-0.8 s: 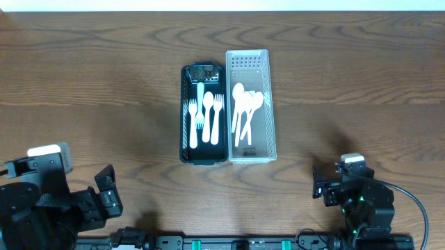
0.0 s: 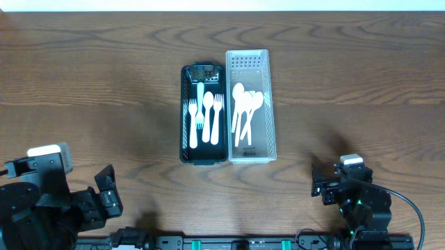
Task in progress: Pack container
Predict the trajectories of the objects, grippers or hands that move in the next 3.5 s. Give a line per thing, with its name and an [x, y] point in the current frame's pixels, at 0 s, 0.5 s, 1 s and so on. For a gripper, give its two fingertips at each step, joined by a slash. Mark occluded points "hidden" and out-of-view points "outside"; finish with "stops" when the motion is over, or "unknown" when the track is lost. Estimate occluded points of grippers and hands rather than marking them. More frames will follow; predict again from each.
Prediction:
robot's left gripper: [56, 178]/[110, 170] [56, 178]/[110, 170] [54, 143]/[108, 134] [99, 143]/[139, 136] [109, 154]/[146, 148] [113, 153]/[149, 147] stops

